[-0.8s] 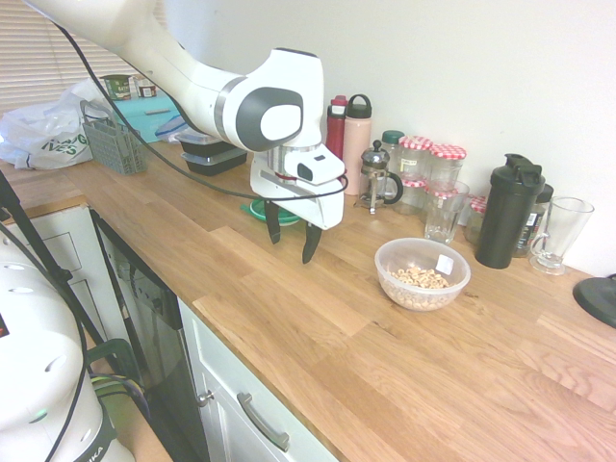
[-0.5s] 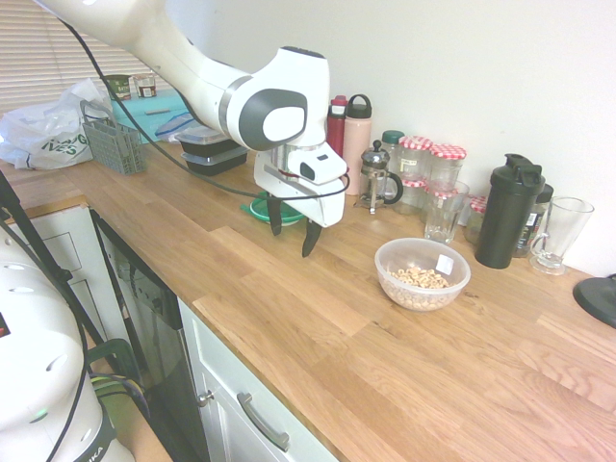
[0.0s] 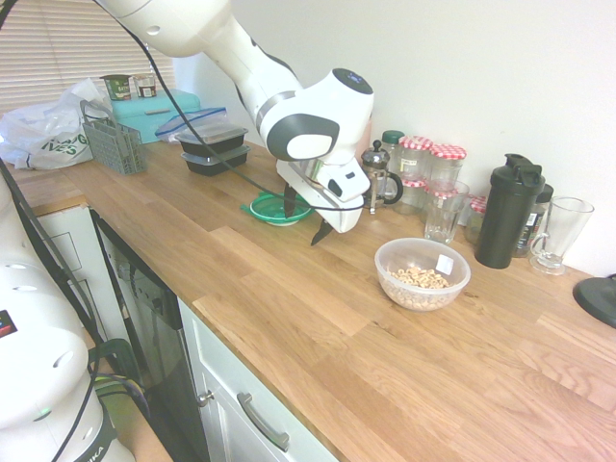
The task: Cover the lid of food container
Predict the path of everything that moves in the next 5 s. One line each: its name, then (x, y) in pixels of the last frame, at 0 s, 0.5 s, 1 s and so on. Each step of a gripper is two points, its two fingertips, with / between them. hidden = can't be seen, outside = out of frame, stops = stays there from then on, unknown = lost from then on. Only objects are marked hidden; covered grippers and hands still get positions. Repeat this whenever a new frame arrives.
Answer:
green plastic lid with white handle: (279, 208) (279, 208) (279, 208) (279, 208) (279, 208) (277, 208) (275, 209) (284, 201) (312, 161) (347, 138) (393, 158)
gripper: (314, 240)/(291, 215) (313, 230)/(295, 200) (308, 233)/(290, 204) (299, 224)/(282, 197) (298, 223)/(281, 196) (295, 223)/(283, 204) (293, 221)/(289, 215) (300, 212)/(298, 210) (345, 149)/(345, 149) (359, 109)/(359, 110) (400, 114)/(400, 114)

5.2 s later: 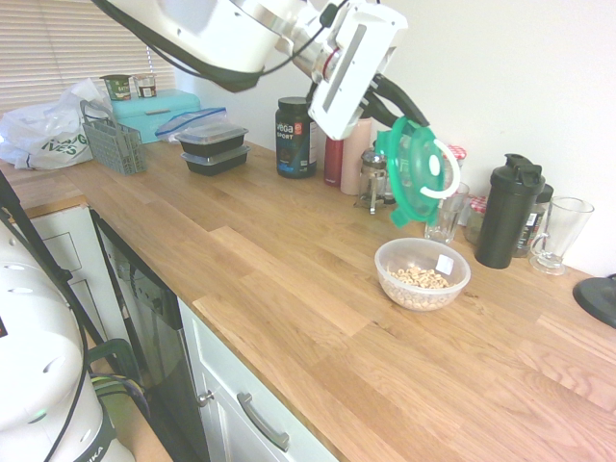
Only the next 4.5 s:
green plastic lid with white handle: (414, 171) (443, 198) (440, 214) (441, 230) (447, 239) (440, 244) (428, 250) (416, 259) stops
gripper: (417, 126)/(417, 126) (435, 152)/(435, 152) (430, 173)/(430, 174) (432, 189)/(432, 189) (438, 197)/(438, 197) (432, 202)/(432, 202) (407, 217)/(407, 217) (374, 226)/(366, 236) (363, 189)/(338, 199) (341, 196)/(311, 187)

